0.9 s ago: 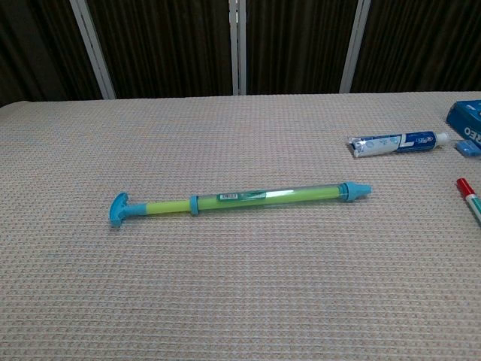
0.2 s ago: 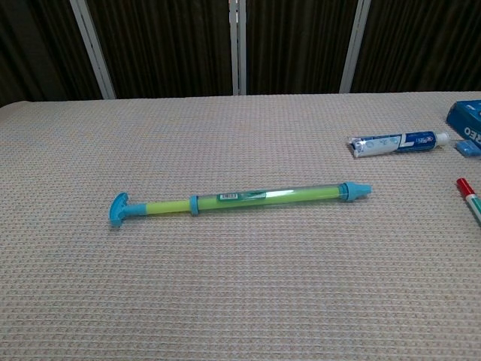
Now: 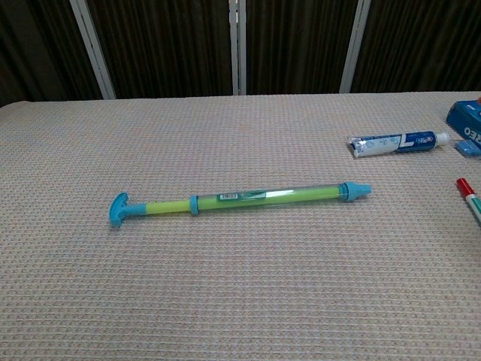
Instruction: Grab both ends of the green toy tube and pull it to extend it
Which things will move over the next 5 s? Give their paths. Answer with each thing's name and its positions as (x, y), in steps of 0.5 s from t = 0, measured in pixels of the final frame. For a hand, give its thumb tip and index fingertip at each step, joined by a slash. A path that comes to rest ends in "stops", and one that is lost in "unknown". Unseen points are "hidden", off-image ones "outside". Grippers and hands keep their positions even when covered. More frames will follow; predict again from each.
left robot hand: outside outside outside outside outside outside (130, 212)/(153, 178) (149, 220)/(162, 198) (143, 224)/(154, 205) (140, 229)/(150, 208) (139, 221)/(144, 206)
right robot hand: outside (365, 204)/(329, 154) (328, 202)/(306, 170) (312, 203)/(297, 179) (309, 205)/(300, 187) (310, 208)/(304, 192) (316, 208)/(308, 193) (313, 205)/(307, 189) (313, 203)/(305, 187) (313, 201)/(307, 184) (317, 199)/(310, 182)

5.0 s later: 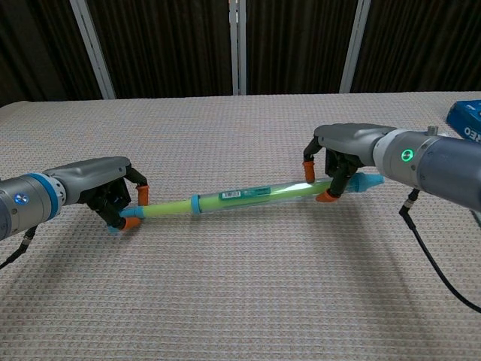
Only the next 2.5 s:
green and blue toy water pump tube: (246, 197) (248, 183) (251, 174) (251, 168) (252, 168) (234, 186)
left robot hand: (139, 221)/(144, 206) (112, 212)/(115, 198) (87, 208)/(89, 195) (66, 207)/(68, 194) (61, 209)/(63, 195) (30, 193)/(45, 135)
right robot hand: (317, 199)/(310, 182) (348, 179)/(342, 162) (374, 165)/(367, 149) (394, 154)/(388, 138) (401, 154)/(395, 139) (437, 147)/(414, 86)

